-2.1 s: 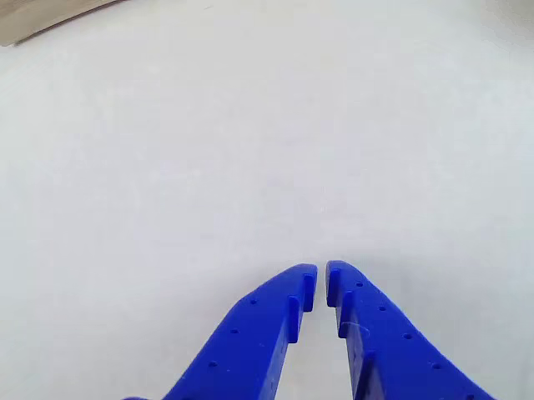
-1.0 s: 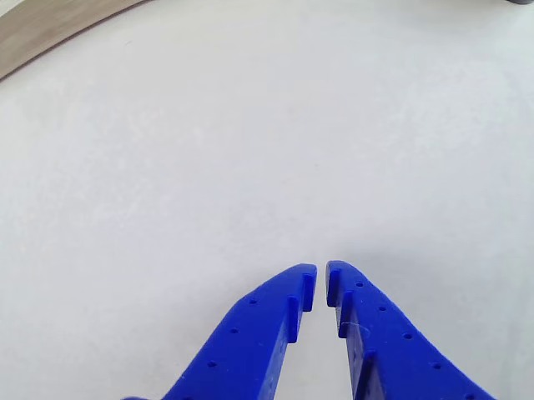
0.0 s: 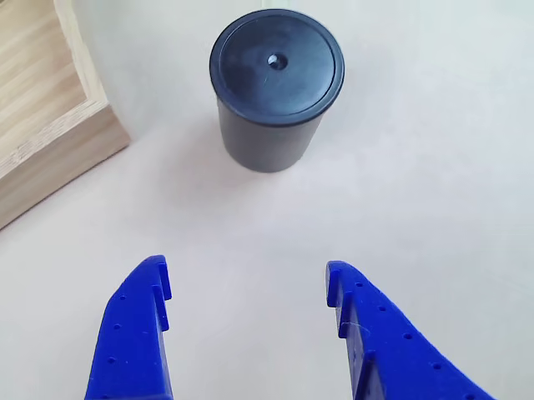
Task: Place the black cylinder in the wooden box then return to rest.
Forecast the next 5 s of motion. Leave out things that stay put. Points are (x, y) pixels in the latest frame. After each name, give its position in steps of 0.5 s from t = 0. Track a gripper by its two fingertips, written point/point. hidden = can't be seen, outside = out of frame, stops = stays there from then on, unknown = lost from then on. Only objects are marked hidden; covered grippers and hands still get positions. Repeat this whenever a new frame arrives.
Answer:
black cylinder: (275, 88) (256, 164) (246, 232) (253, 263) (244, 277) (241, 288) (253, 289) stops
blue gripper: (160, 257)/(331, 262) (160, 257)/(331, 262) (160, 257)/(331, 262) (160, 257)/(332, 262) (160, 257)/(331, 262) (160, 257)/(331, 262) (176, 256)/(332, 262) stops

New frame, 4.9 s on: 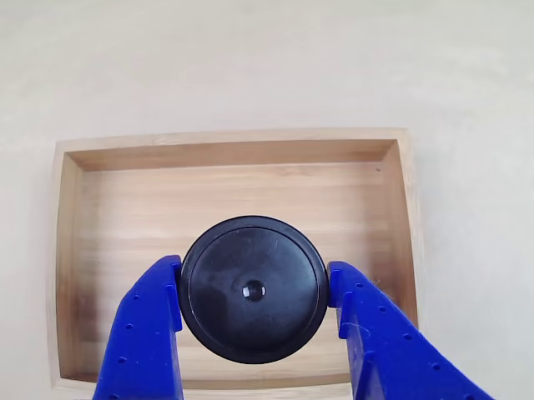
black cylinder: (253, 289) (253, 289) (253, 289) (253, 289) (247, 285) (226, 263) (236, 231) (261, 163) (225, 43) hidden hidden
blue gripper: (176, 257)/(333, 263) (176, 257)/(333, 263) (176, 257)/(333, 263) (176, 257)/(333, 263) (165, 257)/(333, 263) (123, 260)/(331, 262) (149, 260)/(331, 262) (275, 261)/(331, 262) (312, 266)/(331, 262) stops

